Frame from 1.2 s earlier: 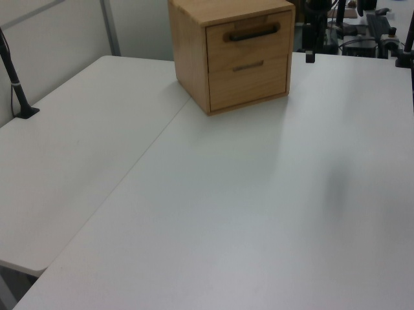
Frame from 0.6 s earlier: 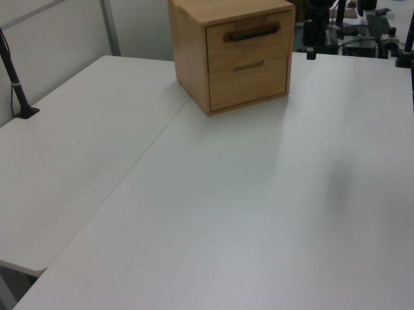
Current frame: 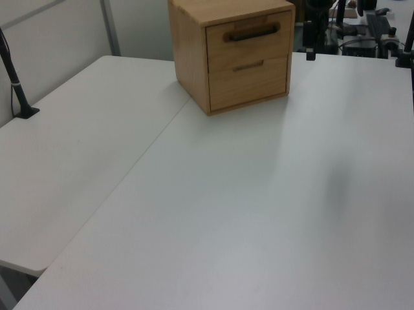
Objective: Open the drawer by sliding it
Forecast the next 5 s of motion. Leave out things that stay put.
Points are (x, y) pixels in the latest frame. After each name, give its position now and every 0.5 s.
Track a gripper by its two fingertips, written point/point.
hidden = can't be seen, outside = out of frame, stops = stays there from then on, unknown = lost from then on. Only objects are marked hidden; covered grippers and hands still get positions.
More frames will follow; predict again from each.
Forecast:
gripper: (320, 47)/(311, 60) (293, 45)/(289, 59) (271, 33)/(274, 52) (243, 23)/(249, 47) (241, 25)/(247, 44) (246, 30)/(251, 45) (250, 33)/(253, 41) (251, 35)/(252, 39) (250, 33)/(254, 43) (252, 35)/(254, 39) (254, 36)/(255, 40)

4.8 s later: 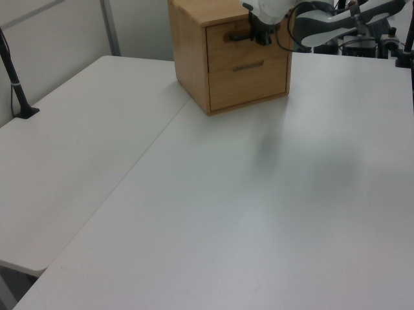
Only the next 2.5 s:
wooden drawer with black handle: (246, 40) (250, 43) (258, 49) (262, 51) stops
gripper: (252, 35)/(254, 40) (258, 39)/(260, 43) (269, 46)/(270, 51) (273, 50)/(275, 54) (271, 46)/(277, 62) (287, 47)/(291, 61)

